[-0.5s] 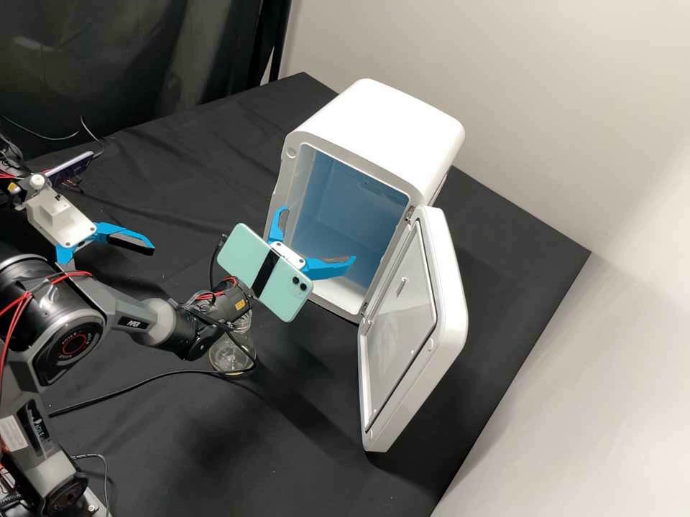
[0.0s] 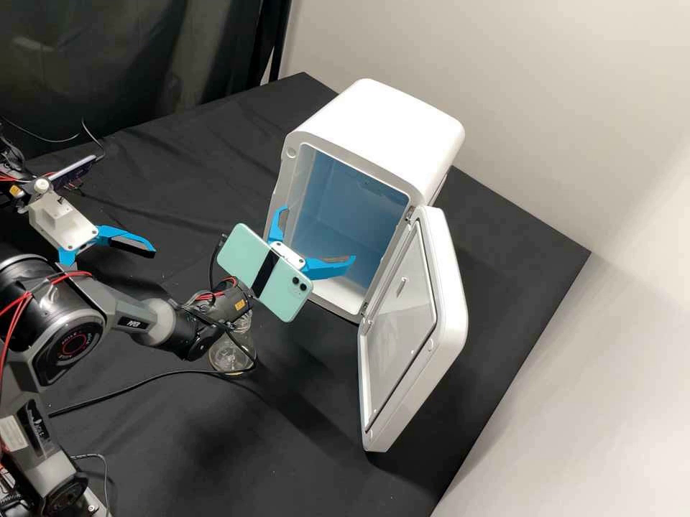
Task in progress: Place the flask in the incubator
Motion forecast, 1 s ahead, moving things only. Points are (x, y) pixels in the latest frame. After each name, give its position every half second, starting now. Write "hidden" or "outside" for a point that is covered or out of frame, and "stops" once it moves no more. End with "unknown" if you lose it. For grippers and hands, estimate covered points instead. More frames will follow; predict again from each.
robot's right gripper: (321, 258) (314, 280) (302, 304)

